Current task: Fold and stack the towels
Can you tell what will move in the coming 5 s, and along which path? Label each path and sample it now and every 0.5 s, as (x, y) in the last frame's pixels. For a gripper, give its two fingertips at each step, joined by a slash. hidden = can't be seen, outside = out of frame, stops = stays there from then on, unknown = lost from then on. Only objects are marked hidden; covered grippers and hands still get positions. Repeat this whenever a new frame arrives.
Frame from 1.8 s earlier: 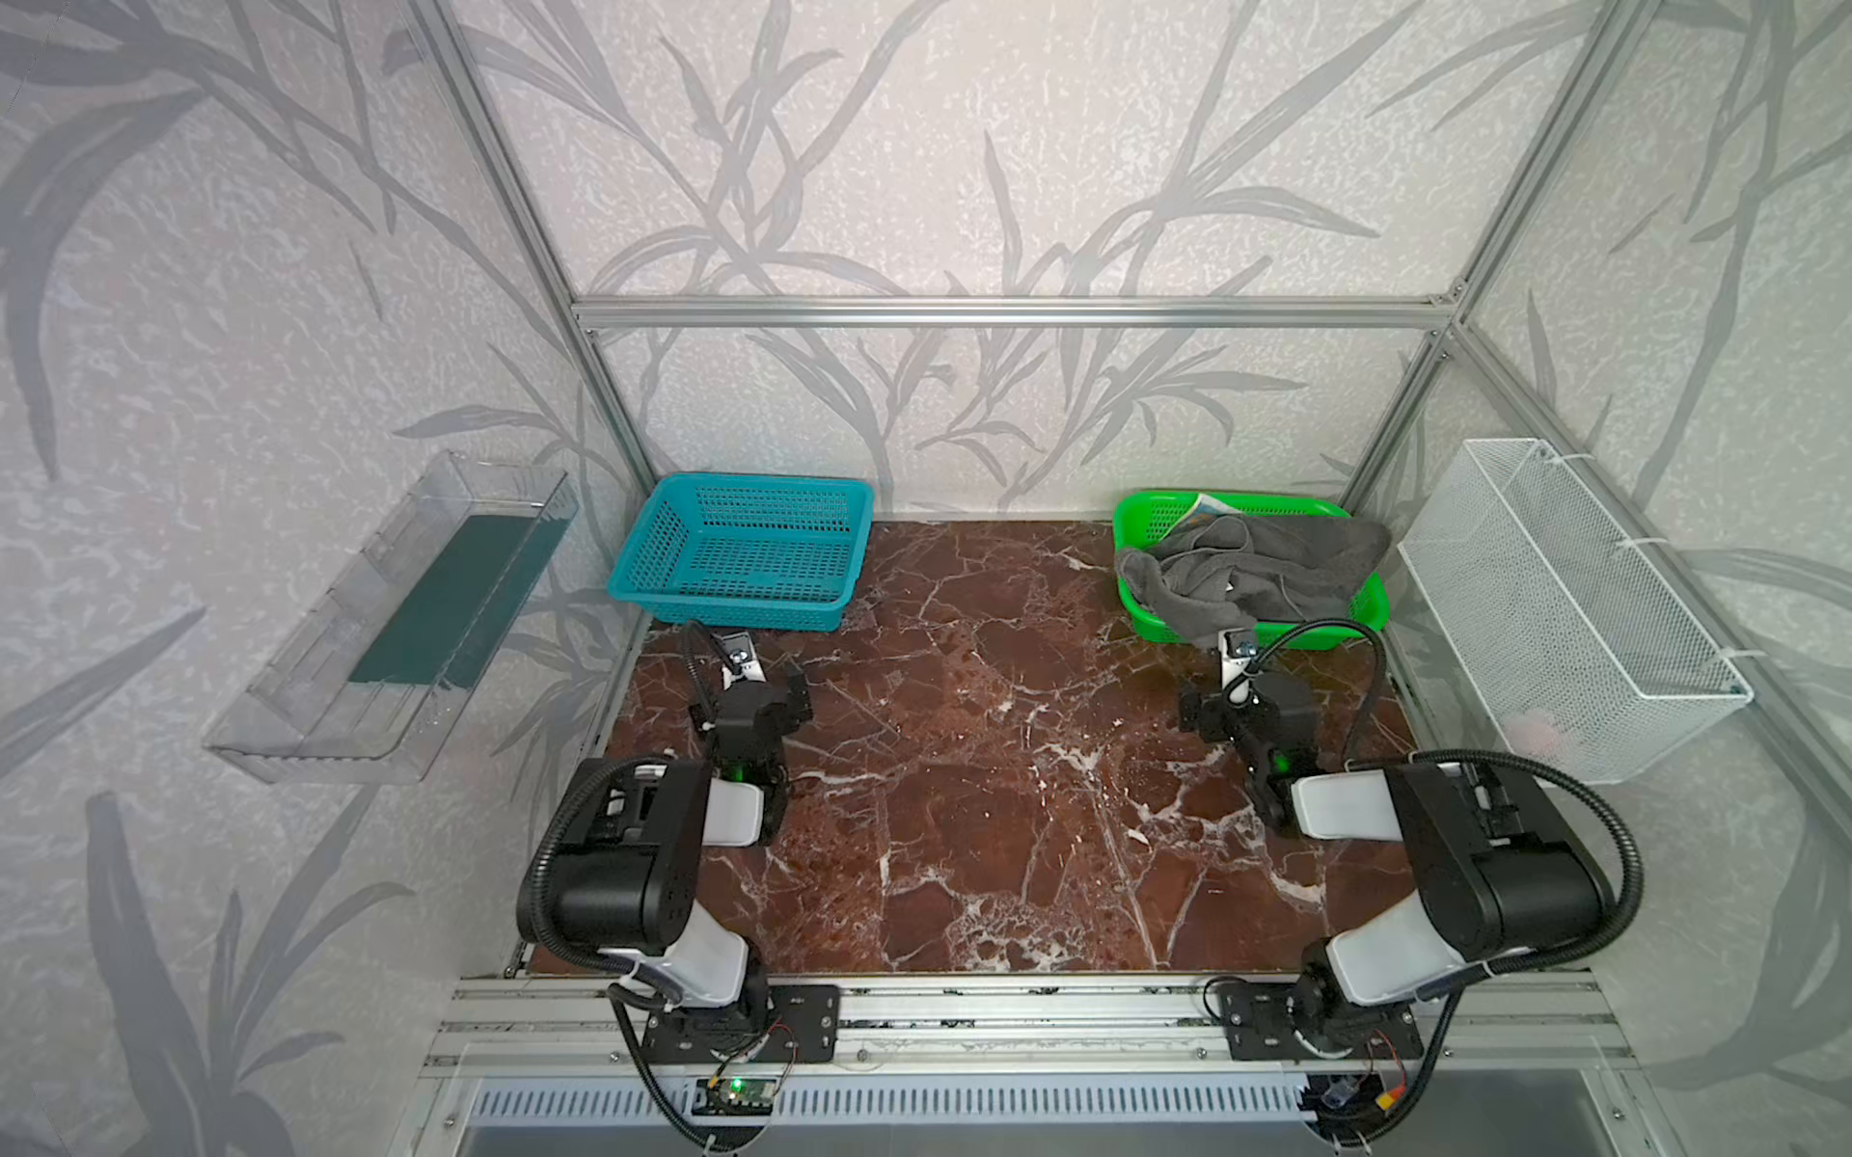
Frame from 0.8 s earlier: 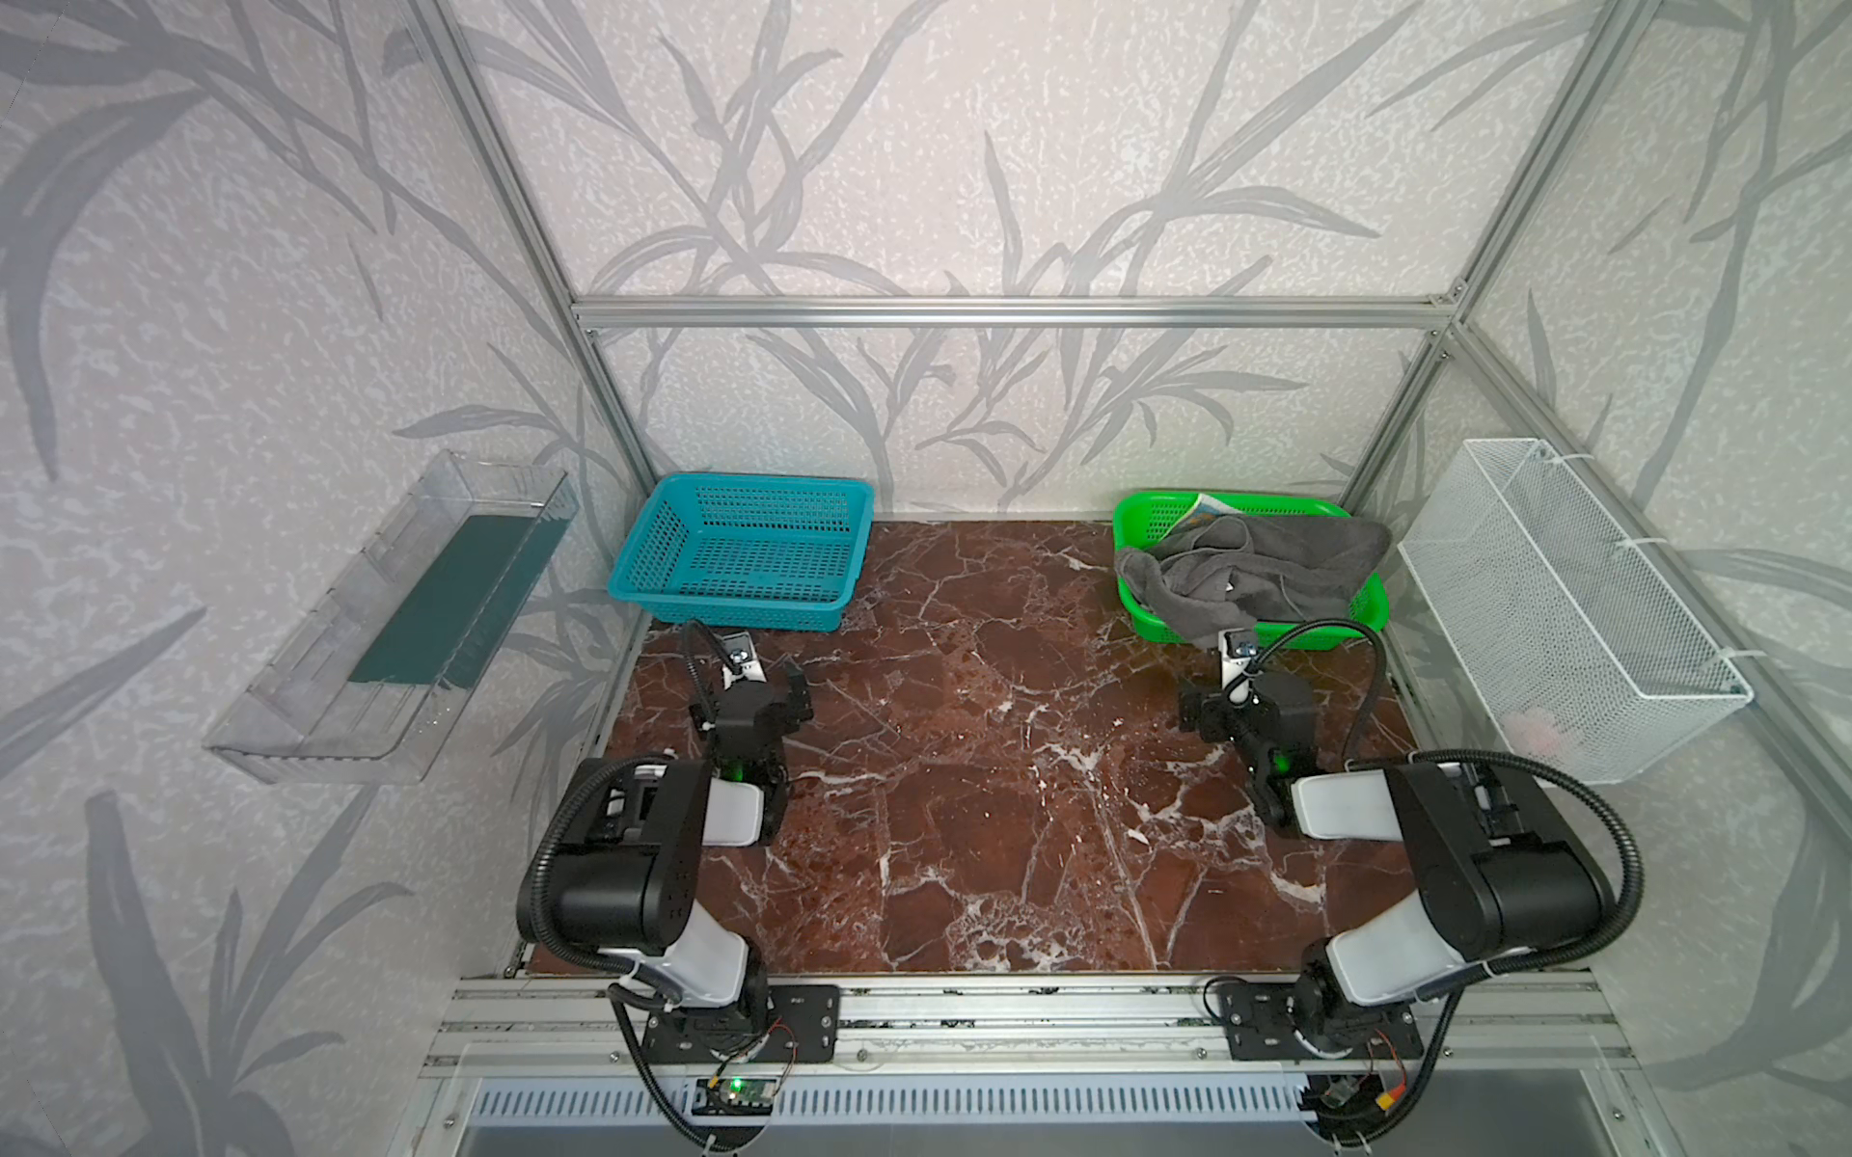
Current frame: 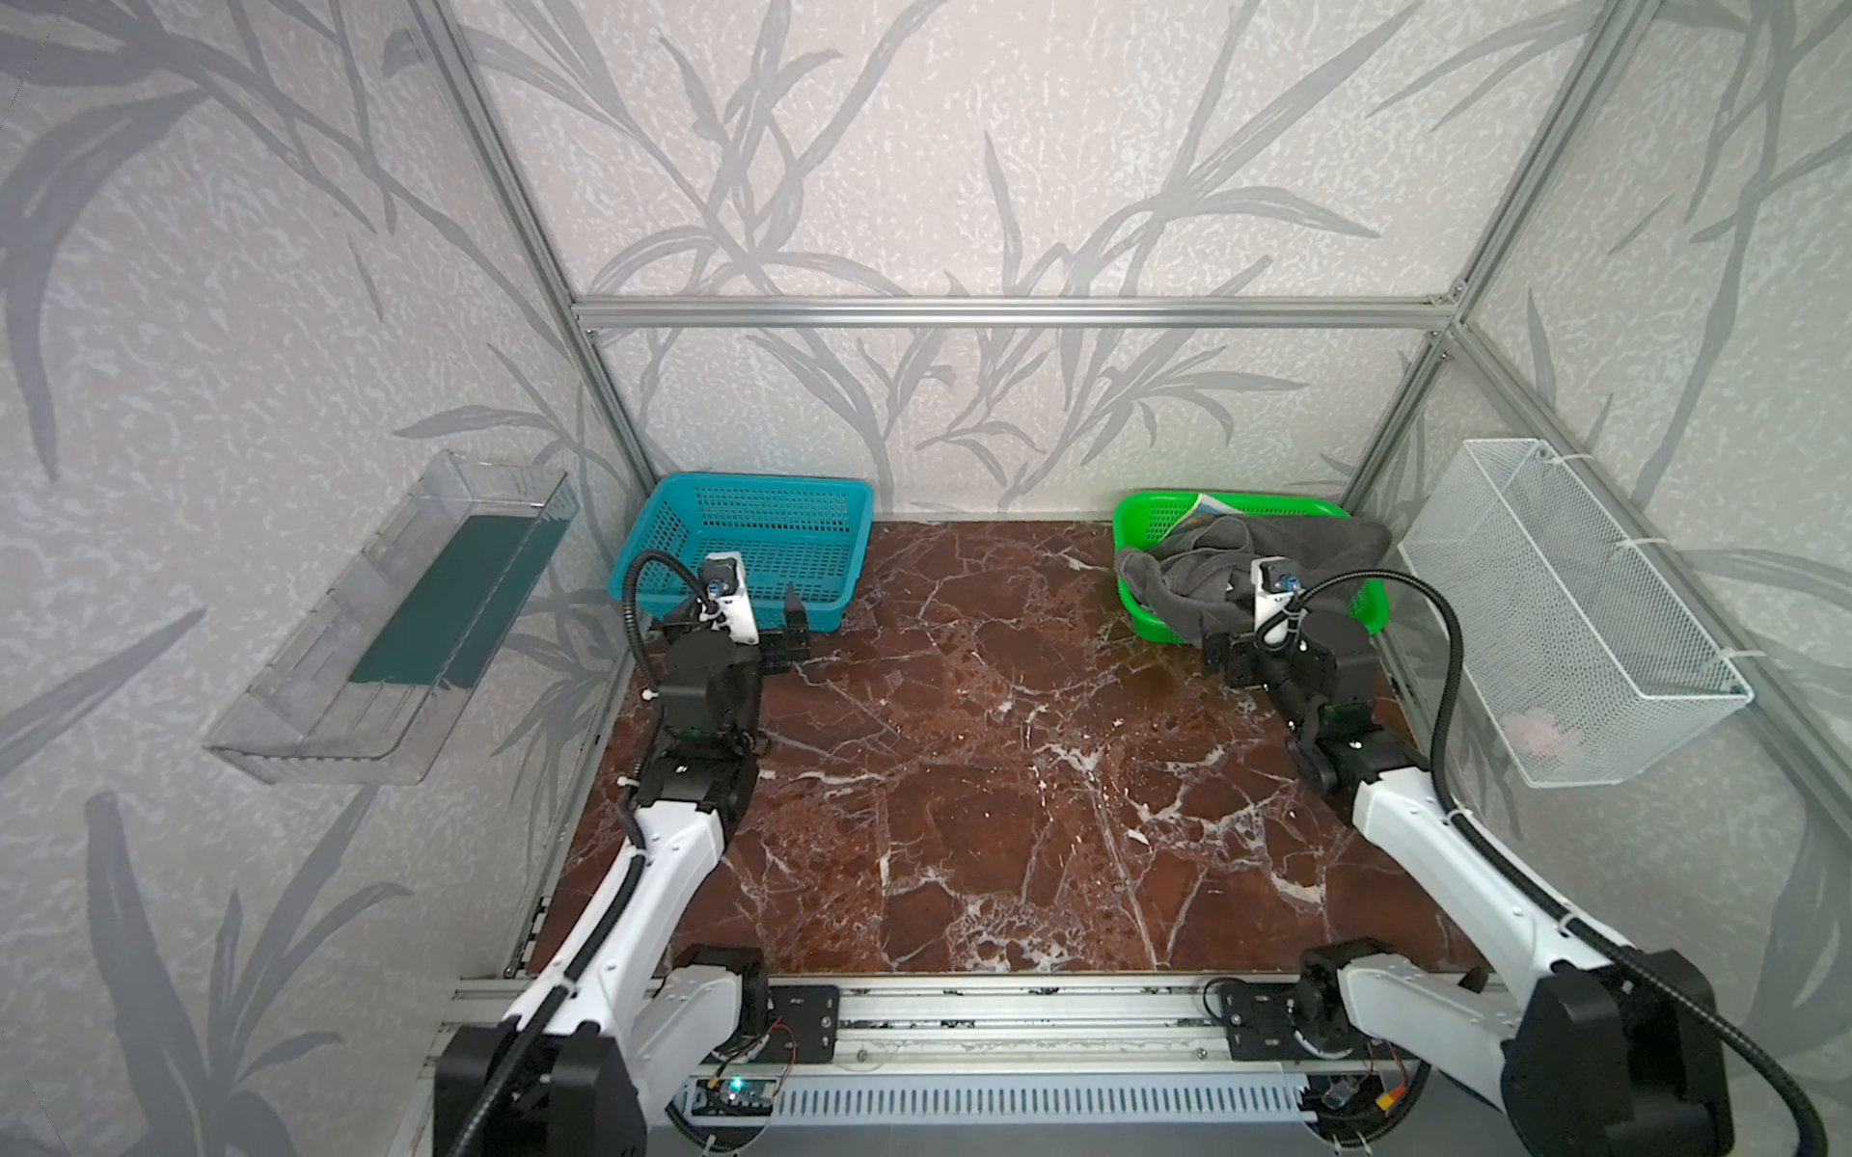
grey towel: (1247, 570) (1247, 570) (1247, 570) (1244, 566) (1231, 572) (1213, 585) (1200, 598) (1191, 607) (1177, 612) (1143, 624) (1119, 630)
robot's left gripper: (708, 590)/(792, 587) (811, 602)/(884, 625) (847, 617)/(915, 644) (864, 618)/(929, 648) (891, 593)/(954, 627) (973, 595)/(1028, 641) (1045, 601)/(1093, 658) (1081, 586)/(1124, 644) (1103, 594)/(1104, 595) (1008, 584)/(1009, 585) (953, 656)/(954, 657)
robot's right gripper: (1205, 612)/(1282, 602) (1188, 626)/(1249, 614) (1184, 638)/(1235, 627) (1209, 633)/(1211, 633) (1213, 554)/(1216, 553) (1161, 561)/(1164, 560) (1155, 585)/(1156, 585) (1146, 601)/(1148, 602) (1147, 600)/(1150, 601) (1145, 620)/(1179, 615) (1113, 752)/(1133, 729)

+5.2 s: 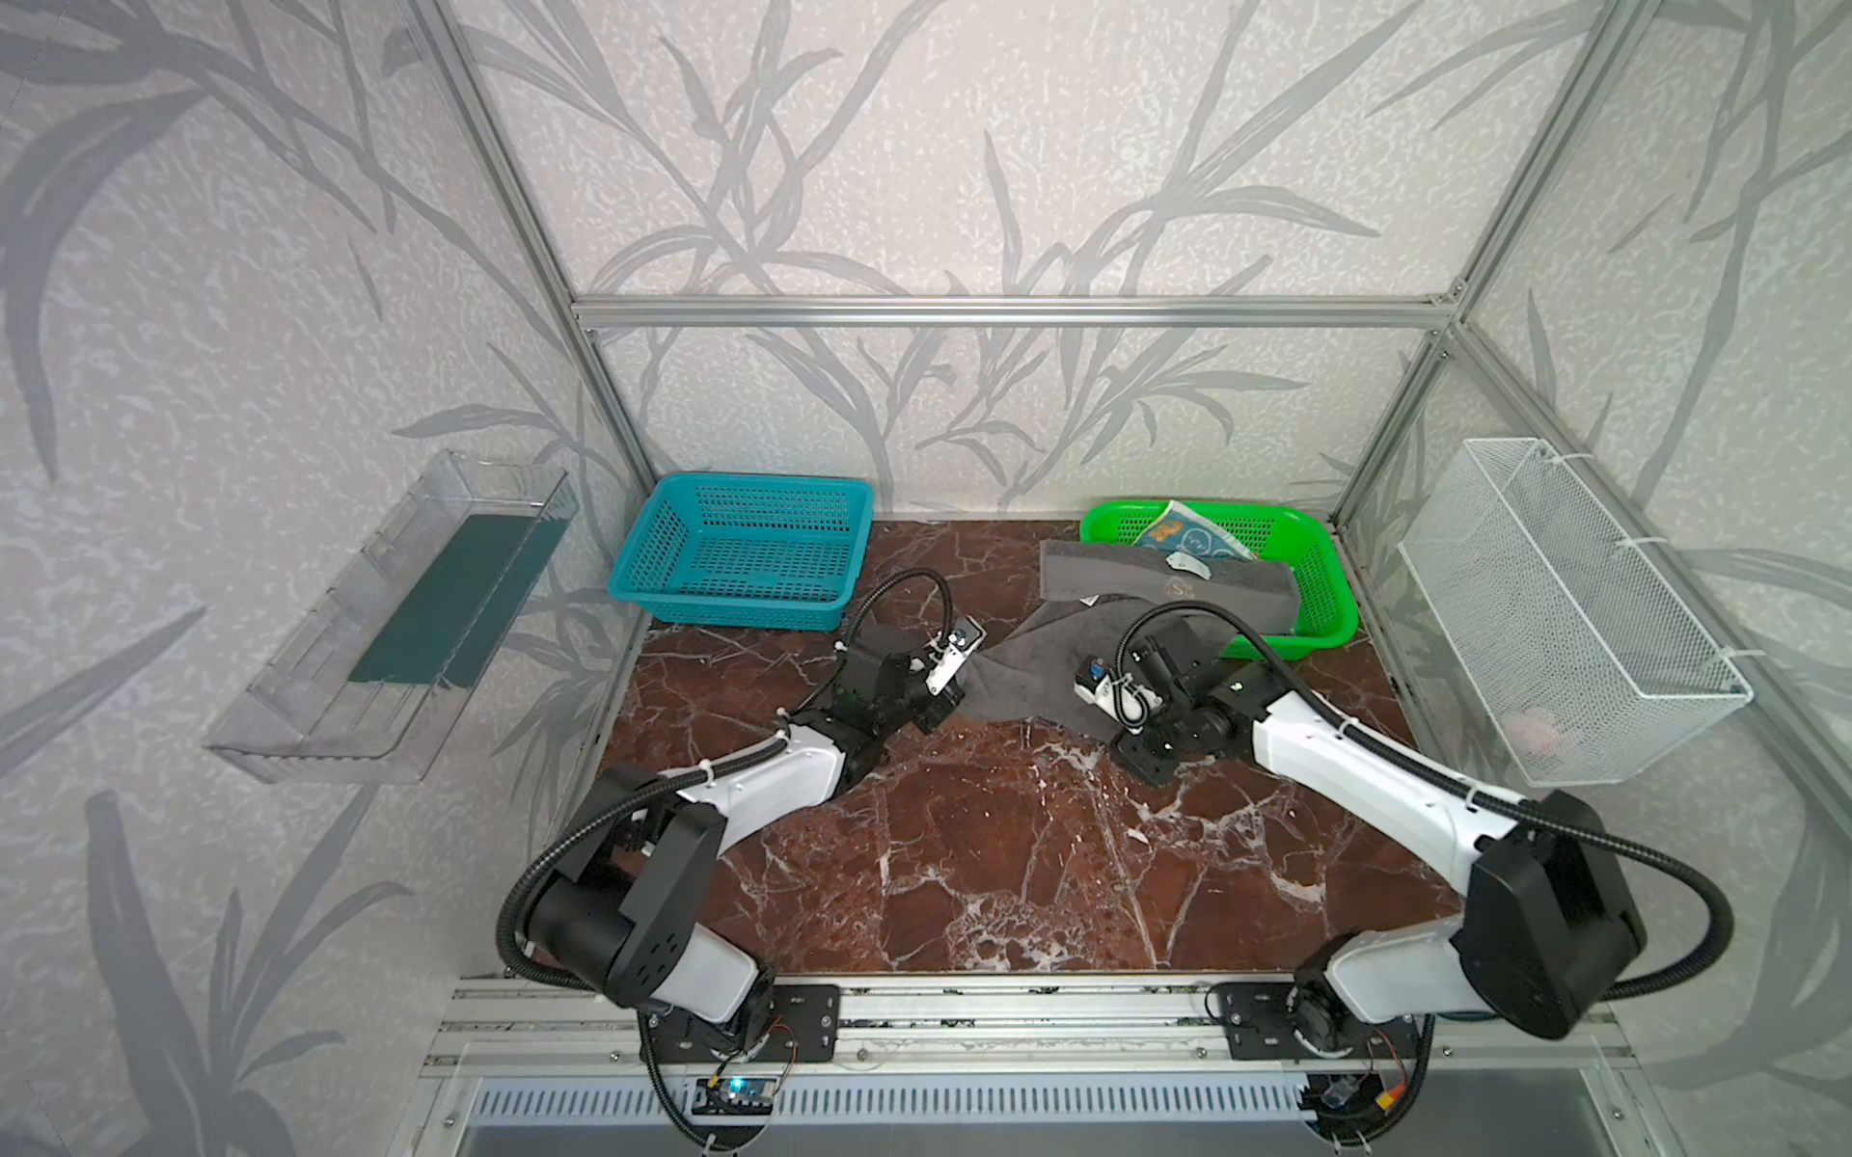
grey towel: (1123, 628) (1123, 628) (1123, 627) (1126, 622) (1147, 603) (1150, 587) (1174, 541) (1167, 498) (1108, 551) (1036, 658) (1024, 688)
robot's left gripper: (954, 661)/(955, 662) (967, 638)/(968, 639) (969, 638)/(970, 639) (993, 634)/(994, 635) (1042, 610)/(1043, 611) (1068, 615)/(1069, 615) (1108, 476)/(1109, 477) (1100, 364)/(1101, 365) (1039, 285)/(1040, 287) (935, 602)/(936, 603) (911, 721)/(915, 727)
robot's right gripper: (1114, 761)/(1134, 735) (1114, 743)/(1135, 714) (1110, 739)/(1123, 721) (1166, 707)/(1167, 706) (1210, 682)/(1212, 681) (1235, 653)/(1236, 653) (1277, 529)/(1279, 528) (1299, 456)/(1300, 455) (1286, 411)/(1288, 410) (1168, 605)/(1169, 604) (1131, 705)/(1132, 705)

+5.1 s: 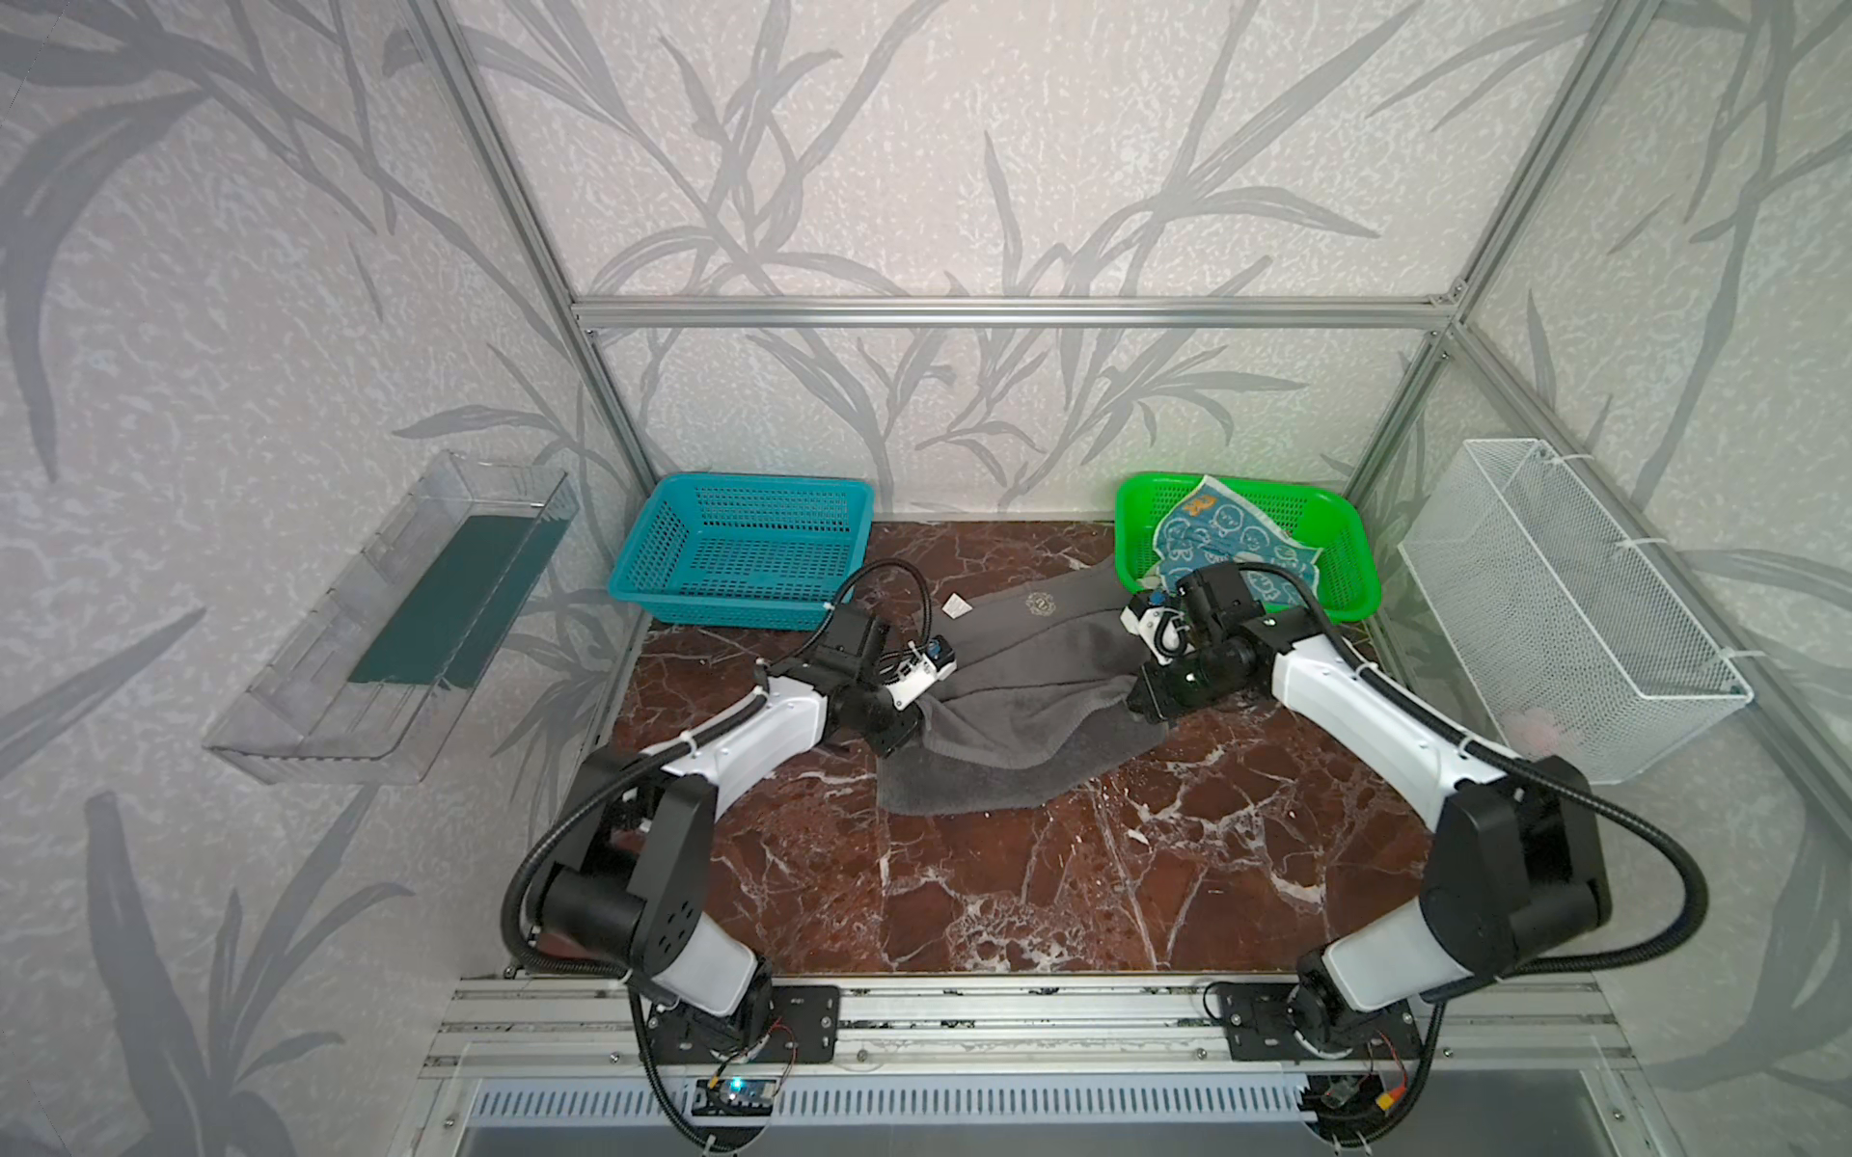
robot's left gripper: (908, 711)/(918, 724) (877, 670)/(907, 716) (887, 728)/(901, 786) (895, 736)/(898, 782) (892, 740)/(896, 779) (887, 746)/(892, 782) (888, 761)/(889, 767) (883, 739)/(883, 740) (875, 627)/(876, 628) (868, 642)/(869, 643) (882, 685)/(882, 687)
robot's right gripper: (1131, 703)/(1132, 703) (1124, 671)/(1125, 671) (1119, 675)/(1120, 675) (1116, 676)/(1117, 676) (1122, 673)/(1123, 673) (1121, 670)/(1122, 670) (1122, 668)/(1123, 668) (1122, 669)/(1123, 668) (1136, 649)/(1137, 649) (1129, 695)/(1130, 695) (1093, 718)/(1106, 714)

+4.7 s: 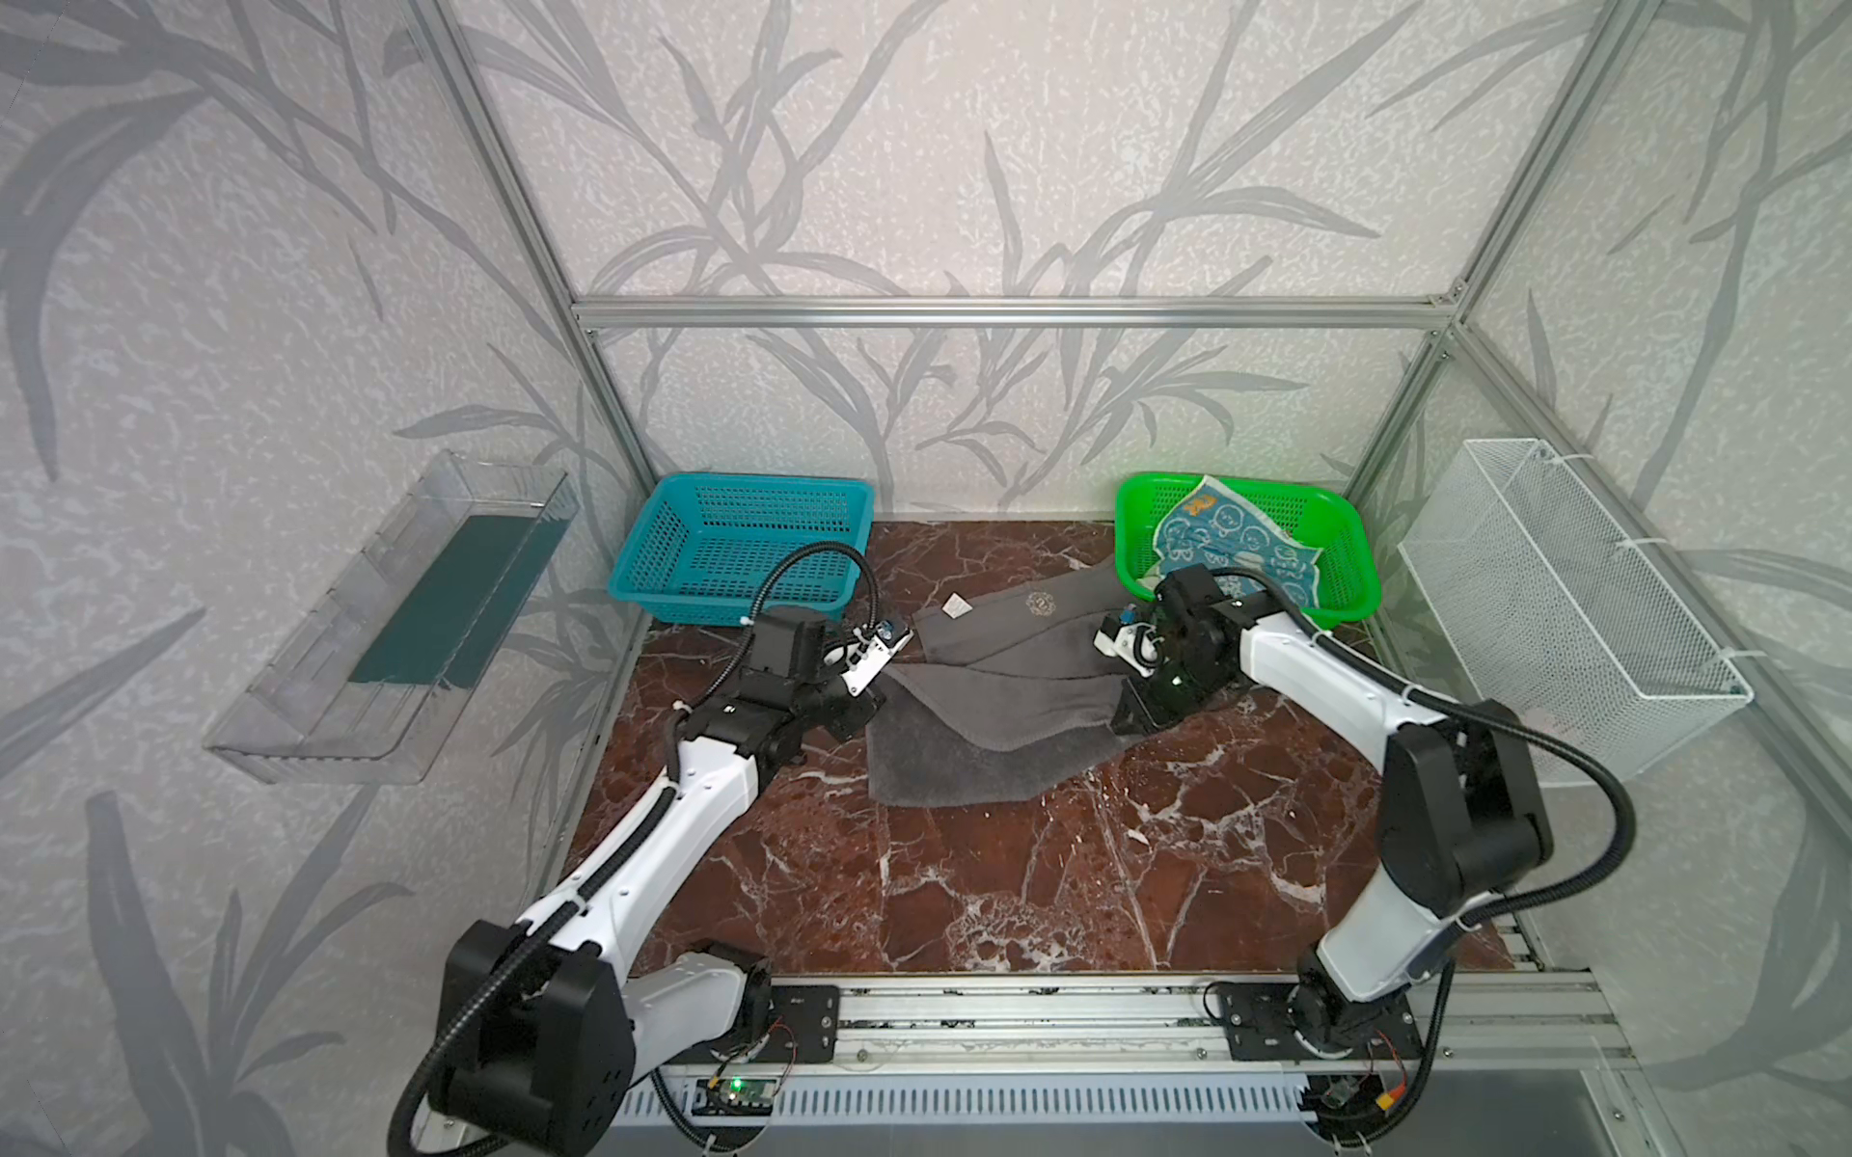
grey towel: (1013, 691) (1010, 691) (1008, 689) (1007, 688) (1007, 688) (1007, 688) (1007, 688) (1009, 673) (1014, 634) (1010, 638) (1002, 670)
robot's left gripper: (873, 673)/(875, 675) (883, 688)/(884, 689) (887, 678)/(888, 679) (885, 670)/(886, 671) (885, 666)/(886, 667) (883, 666)/(884, 666) (881, 667)/(882, 668) (878, 647)/(879, 648) (852, 518)/(853, 519) (747, 473)/(750, 475) (832, 336)/(834, 337)
robot's right gripper: (1113, 730)/(1115, 730) (1090, 706)/(1110, 697) (1095, 727)/(1120, 691) (1094, 766)/(1116, 723) (1113, 790)/(1125, 752) (1118, 790)/(1126, 755) (1115, 780)/(1120, 758) (1129, 716)/(1129, 714) (1179, 576)/(1180, 574) (1349, 594)/(1351, 591) (1241, 425)/(1242, 424)

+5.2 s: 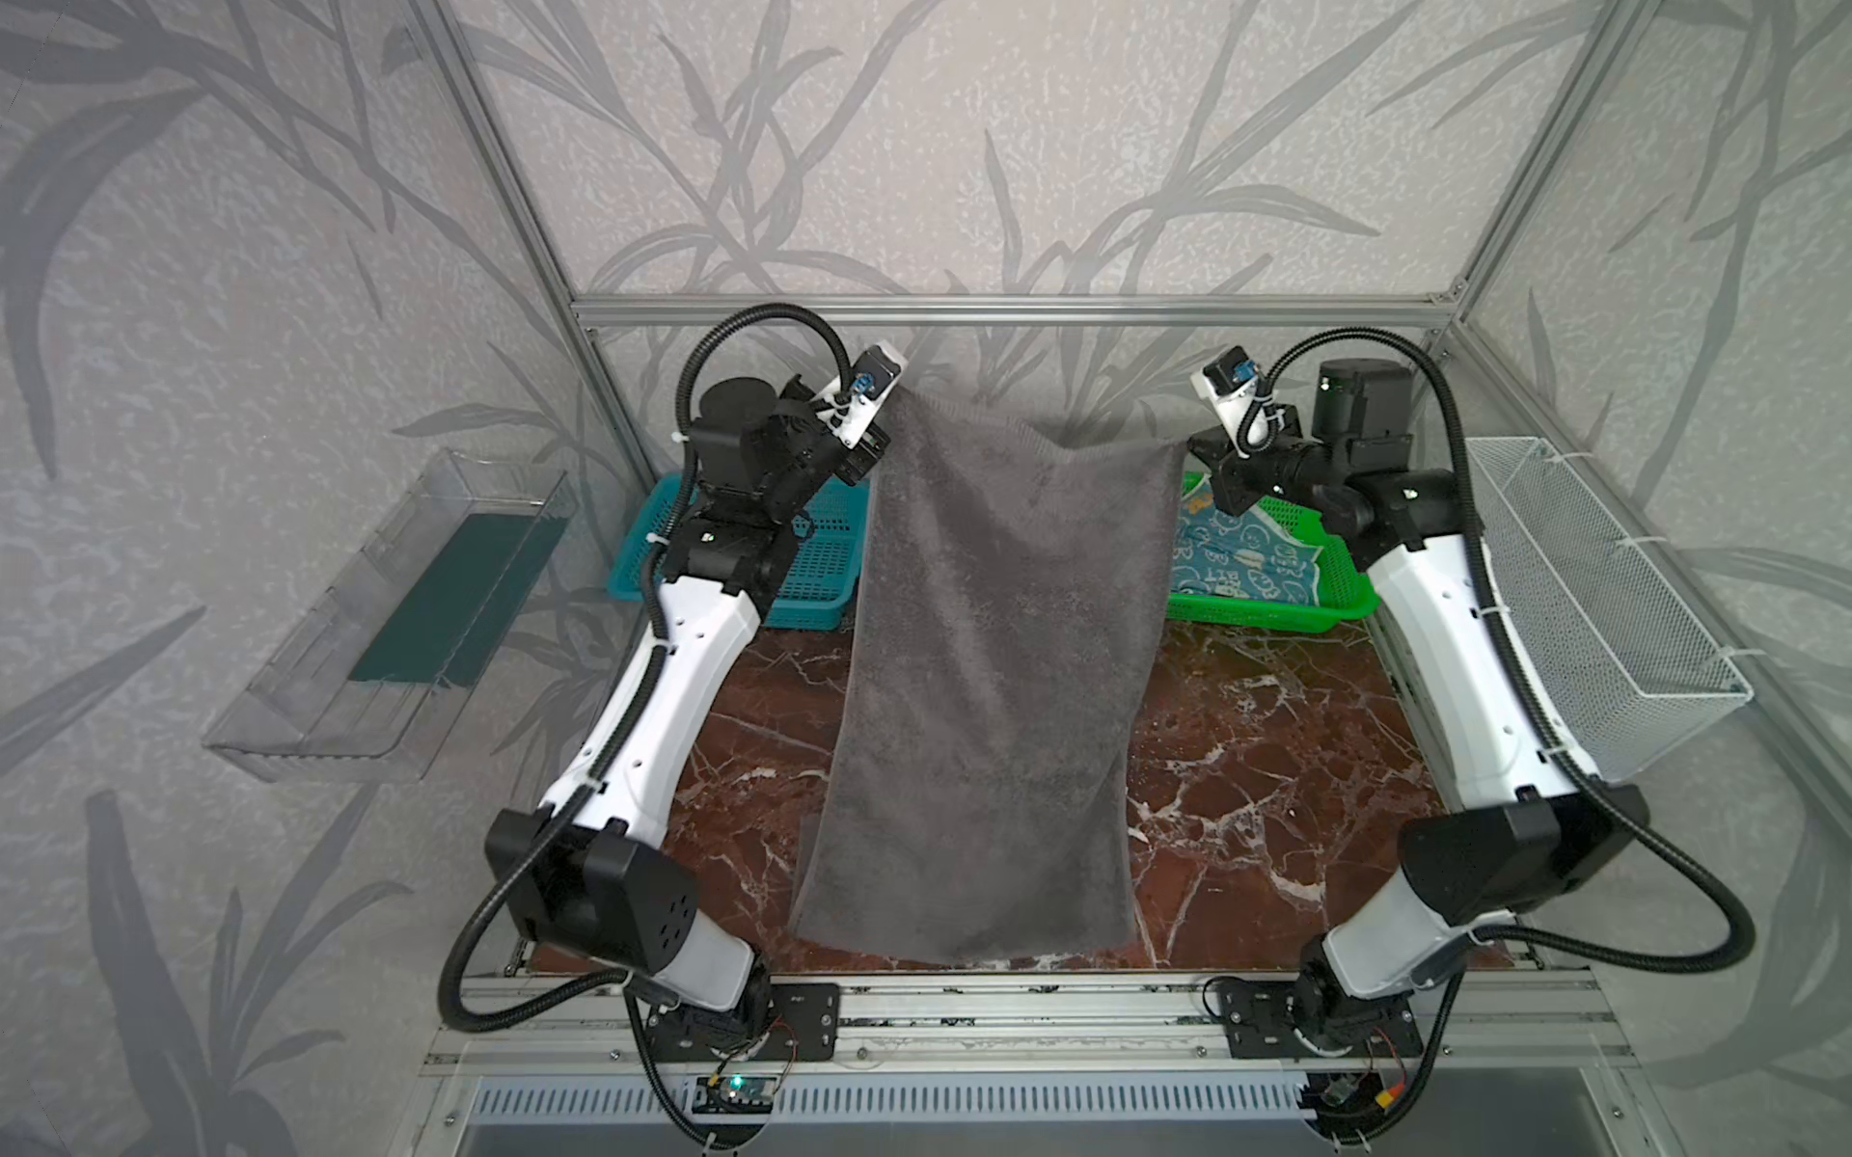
grey towel: (998, 683) (1004, 597) (1002, 557) (1017, 651) (1008, 728) (997, 693) (990, 638) (1002, 636) (1010, 645) (1004, 515) (1001, 535)
robot's left gripper: (877, 377)/(879, 378) (853, 327)/(855, 329) (706, 357)/(710, 361) (772, 248)/(775, 251) (855, 421)/(856, 422) (862, 442)/(863, 443) (839, 346)/(840, 348) (665, 398)/(670, 401) (832, 260)/(834, 261) (844, 302)/(846, 303) (845, 384)/(846, 386)
robot's right gripper: (1187, 442)/(1189, 441) (1213, 395)/(1214, 393) (1405, 452)/(1407, 449) (1325, 354)/(1327, 352) (1182, 437)/(1183, 436) (1147, 480)/(1148, 479) (1196, 427)/(1197, 426) (1433, 497)/(1436, 494) (1225, 338)/(1227, 337) (1180, 358)/(1181, 357) (1147, 450)/(1148, 449)

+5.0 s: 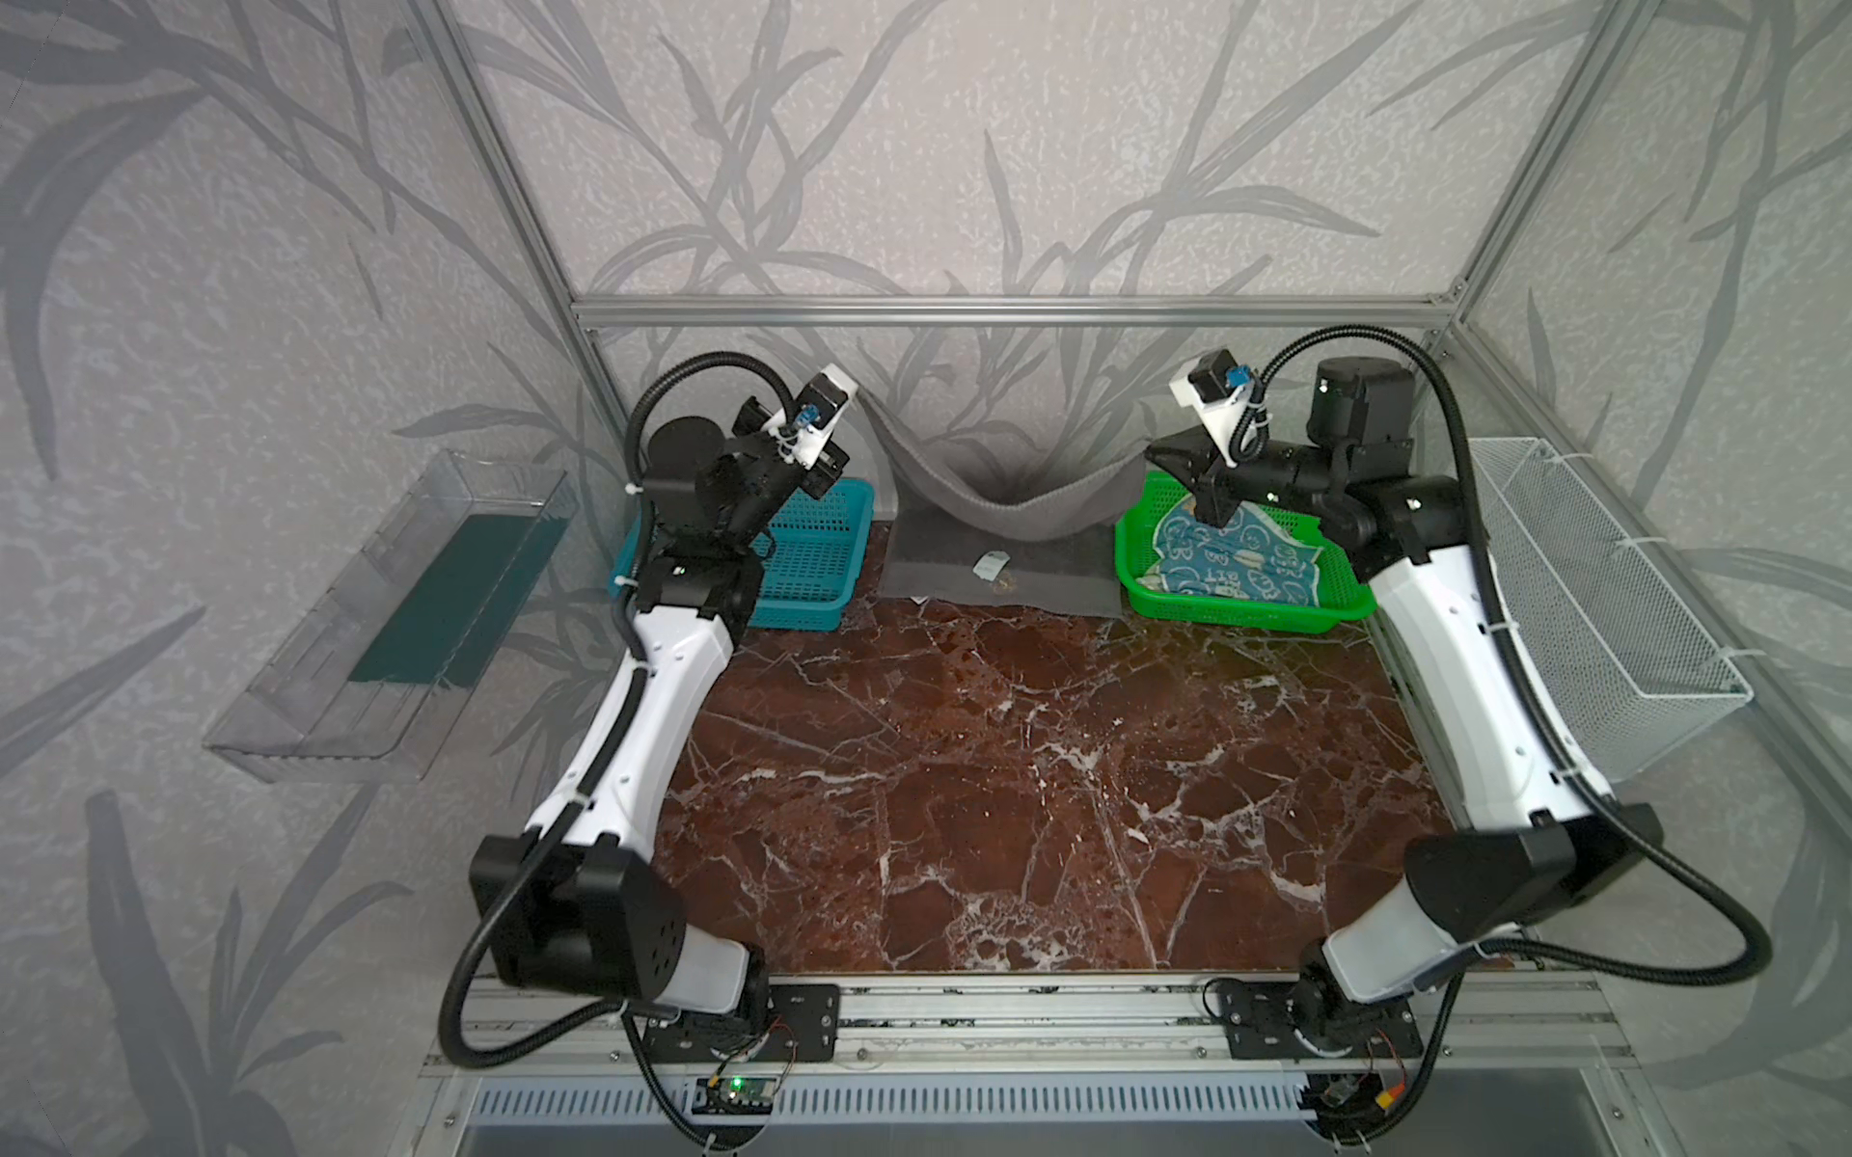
grey towel: (1001, 535) (1006, 628) (1011, 701) (1019, 692) (1026, 691) (1030, 713) (1030, 705) (1031, 707) (1034, 724) (1035, 737) (1033, 743)
robot's left gripper: (845, 384)/(846, 386) (564, 340)/(569, 344) (740, 219)/(742, 221) (844, 409)/(845, 410) (863, 502)/(863, 503) (864, 597)/(865, 598) (846, 504)/(847, 505) (858, 519)/(859, 520) (877, 592)/(878, 593) (907, 752)/(907, 753) (914, 806)/(915, 808)
robot's right gripper: (1147, 450)/(1148, 449) (1500, 518)/(1503, 514) (1307, 347)/(1309, 345) (1175, 425)/(1177, 423) (1148, 516)/(1149, 516) (1172, 595)/(1173, 594) (1203, 438)/(1205, 436) (1197, 544)/(1198, 543) (1170, 632)/(1170, 630) (1150, 787)/(1150, 785) (1152, 852)/(1152, 850)

